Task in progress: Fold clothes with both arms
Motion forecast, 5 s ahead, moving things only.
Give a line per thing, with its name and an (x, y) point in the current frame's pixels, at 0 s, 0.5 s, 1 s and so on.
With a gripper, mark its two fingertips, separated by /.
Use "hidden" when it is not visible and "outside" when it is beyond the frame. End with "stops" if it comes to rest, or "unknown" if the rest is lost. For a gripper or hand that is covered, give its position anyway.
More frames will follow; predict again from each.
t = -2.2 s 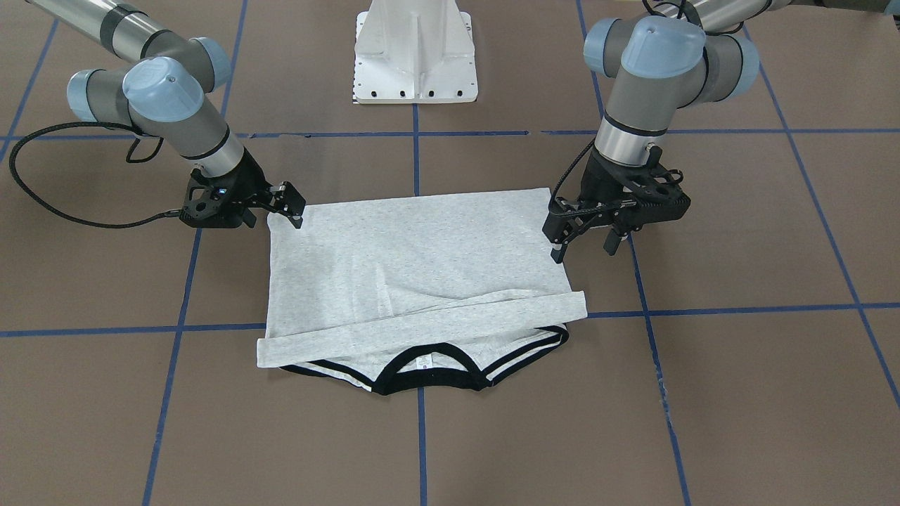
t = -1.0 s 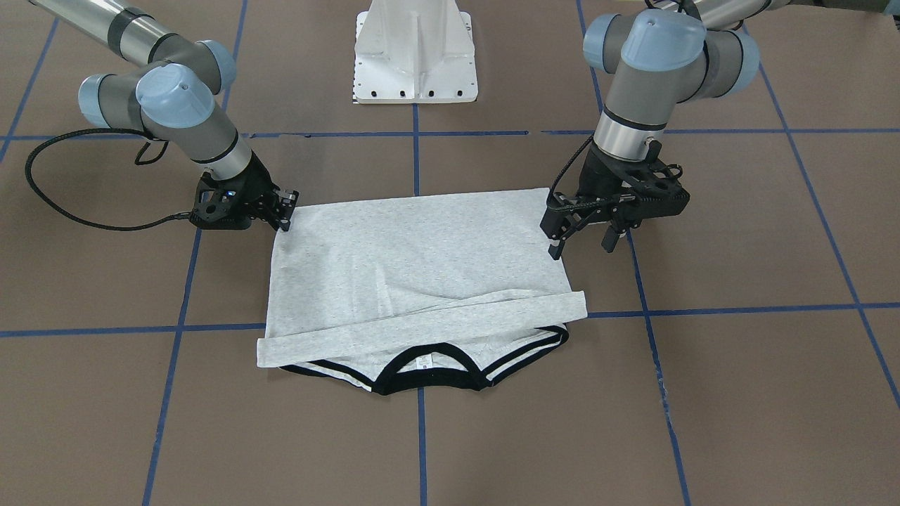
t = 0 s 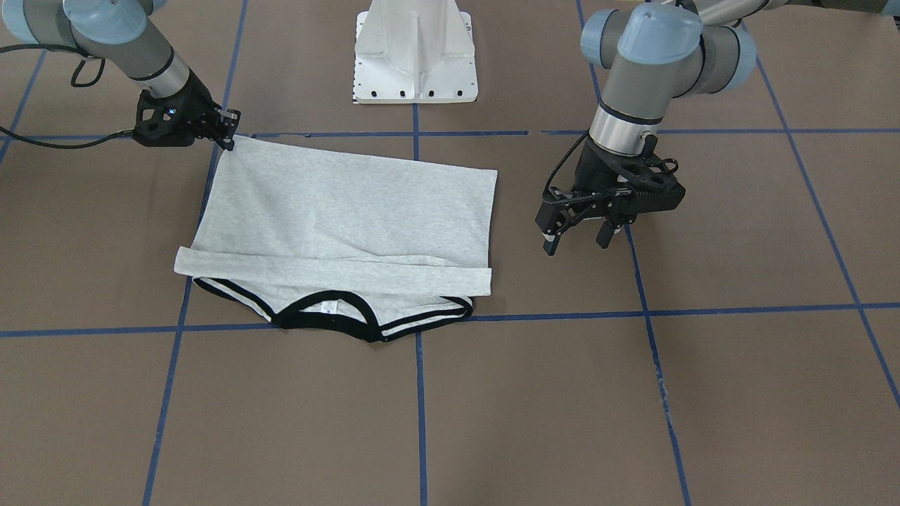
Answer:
grey shirt with black trim: (345, 236) (320, 203) (315, 194) (313, 188) (311, 183) (311, 183) (311, 183) (311, 183) (311, 183) (311, 186) (336, 206)
robot's left gripper: (598, 248)/(549, 253) (594, 244)/(546, 250) (581, 229)/(532, 233) (512, 165)/(470, 171) (480, 132)/(443, 142) (477, 142)/(442, 152) (478, 149)/(445, 160) (472, 155)/(441, 166) (461, 164)/(453, 167) (464, 179)/(463, 179) (493, 225)/(492, 225)
robot's right gripper: (232, 151)/(231, 151) (237, 87)/(236, 87) (251, 65)/(234, 67) (253, 89)/(210, 94) (238, 110)/(195, 115) (235, 115)/(192, 121) (232, 118)/(190, 123) (231, 119)/(188, 124) (229, 120)/(186, 125) stops

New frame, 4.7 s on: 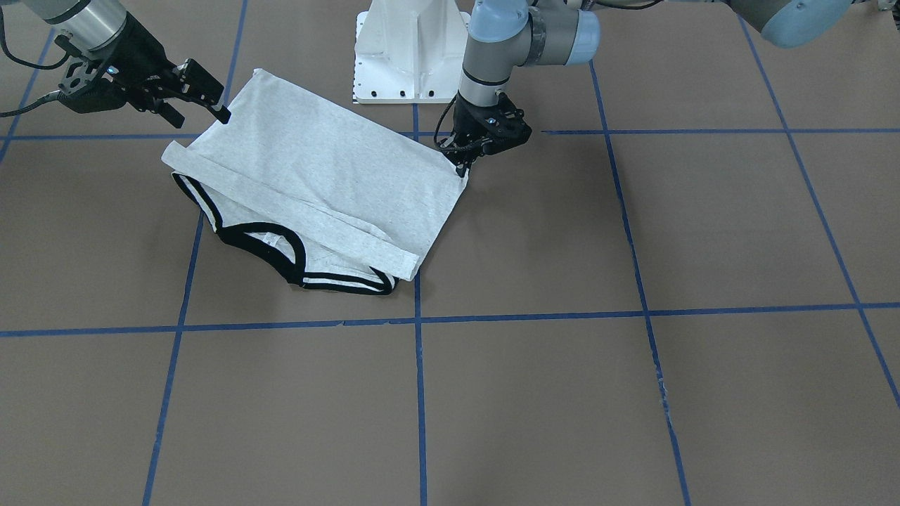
grey shirt with black trim: (311, 187) (350, 215) (385, 243) (385, 254) (400, 281) (413, 306) stops
robot's left gripper: (473, 192)/(472, 192) (501, 244)/(499, 244) (519, 295)/(517, 295) (512, 353)/(510, 354) (500, 406)/(498, 407) (509, 423)/(492, 428) (556, 413)/(504, 423) (595, 322)/(541, 325) (603, 252)/(551, 252) (597, 243)/(546, 242) (593, 241)/(542, 241)
robot's right gripper: (227, 122)/(184, 126) (224, 123)/(181, 127) (222, 124)/(179, 128) (221, 125)/(178, 128) (222, 126)/(179, 130) (226, 125)/(183, 129) (247, 137)/(204, 142) (301, 165)/(252, 168) (374, 181)/(324, 182) (388, 188)/(341, 189) (380, 189)/(334, 189)

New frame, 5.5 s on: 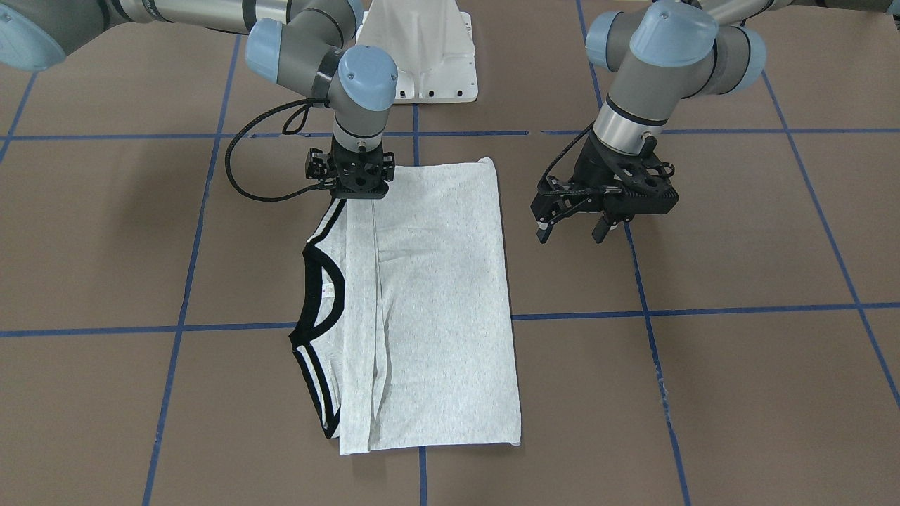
robot's right gripper: (370, 187)/(324, 187) (374, 186)/(328, 186) (375, 183)/(329, 183) (372, 183)/(326, 183) (351, 188)/(304, 187) (299, 190)/(250, 189) (324, 210)/(272, 213) (366, 263)/(315, 270) (375, 287)/(324, 297) (363, 295)/(313, 305) (305, 306)/(252, 318)

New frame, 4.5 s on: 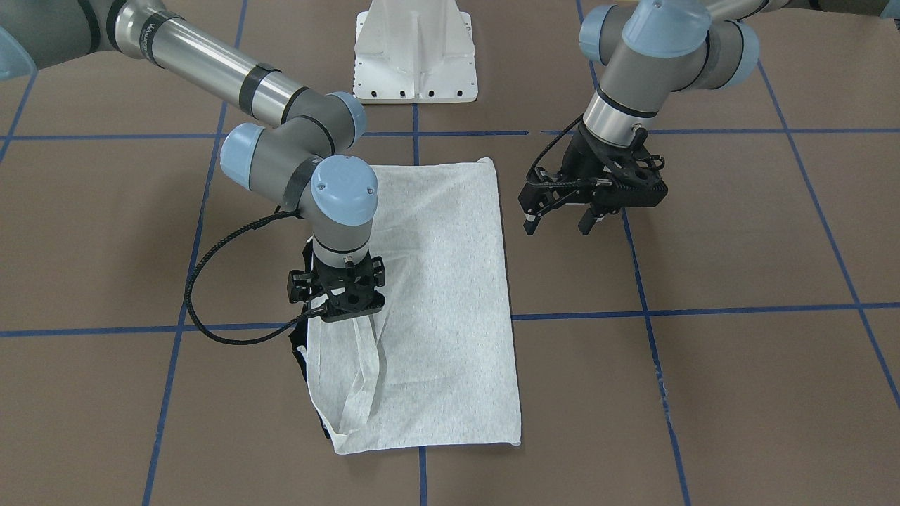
robot's left gripper: (579, 233)/(529, 233) (578, 233)/(528, 232) (575, 230)/(524, 229) (527, 194)/(482, 194) (490, 154)/(452, 161) (496, 153)/(460, 163) (503, 164)/(468, 175) (499, 168)/(468, 178) (493, 168)/(468, 176) (491, 169)/(469, 176) (479, 172)/(478, 172)
robot's right gripper: (362, 296)/(312, 305) (300, 307)/(247, 318) (300, 306)/(245, 321) (321, 258)/(265, 276) (318, 203)/(264, 219) (326, 191)/(272, 206) stops

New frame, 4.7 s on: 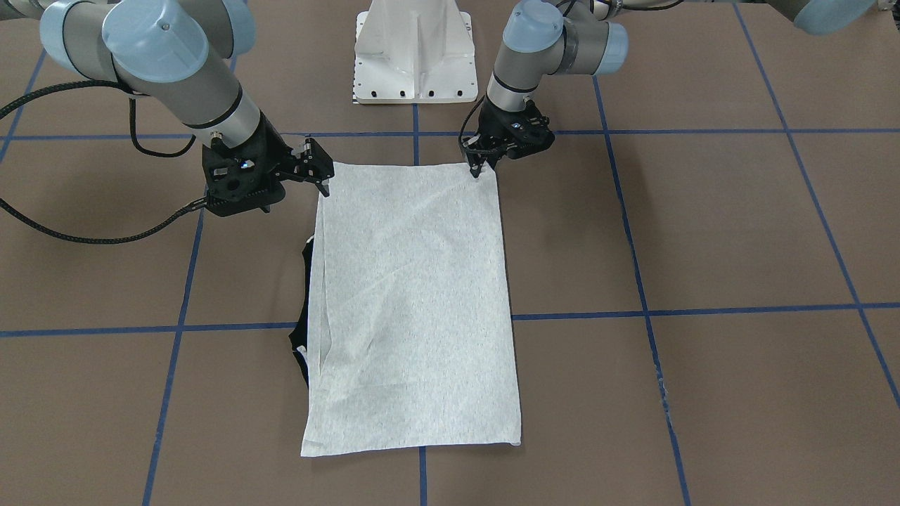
grey shirt with black trim: (409, 309) (409, 308) (409, 306) (409, 305) (409, 304) (409, 304) (409, 304) (409, 296) (409, 288) (409, 280) (415, 237)
robot's left gripper: (490, 170)/(470, 176) (477, 169)/(476, 169) (471, 158)/(470, 159) (470, 156)/(469, 156) (469, 154)/(468, 154) (468, 153)/(467, 153) (468, 153)/(467, 153) (469, 153)/(467, 153) (469, 153)/(468, 153) (467, 140)/(466, 141) (465, 85)/(464, 86)
robot's right gripper: (325, 193)/(271, 208) (324, 191)/(271, 206) (344, 163)/(293, 169) (368, 158)/(325, 146) (363, 170)/(325, 152) (359, 179)/(322, 160) (361, 181)/(325, 162) (357, 180)/(335, 168) (354, 174)/(351, 173) (360, 157)/(356, 156) (360, 107)/(356, 106)

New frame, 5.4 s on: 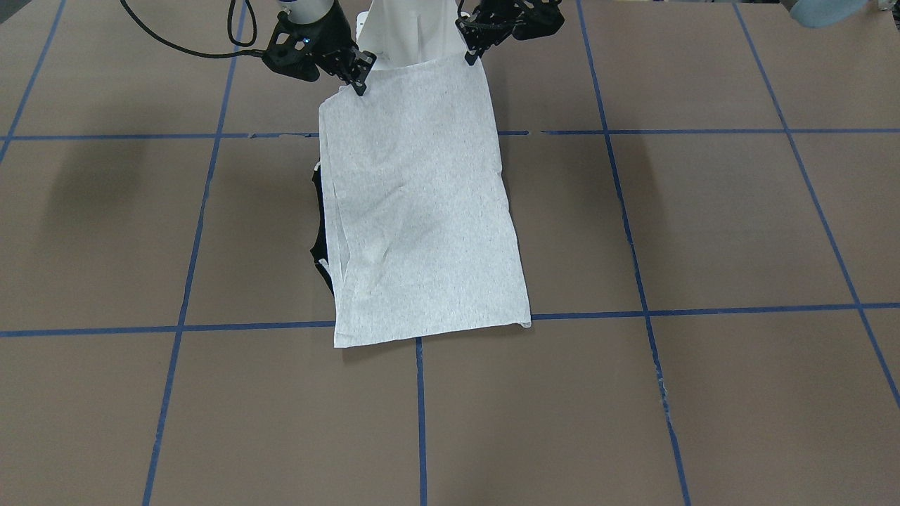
grey shirt with black trim: (419, 204) (420, 229) (421, 256) (423, 271) stops
robot's left gripper: (470, 64)/(469, 64) (476, 108)/(475, 108) (495, 177)/(493, 178) (505, 239)/(502, 241) (555, 254)/(522, 274) (602, 243)/(560, 255) (741, 261)/(686, 261) outside/(837, 254) outside outside outside
robot's right gripper: (362, 92)/(358, 91) (363, 144)/(360, 143) (370, 214)/(367, 213) (381, 263)/(376, 261) (389, 292)/(350, 272) (365, 284)/(318, 268) (228, 286)/(172, 279) (28, 274)/outside outside outside outside

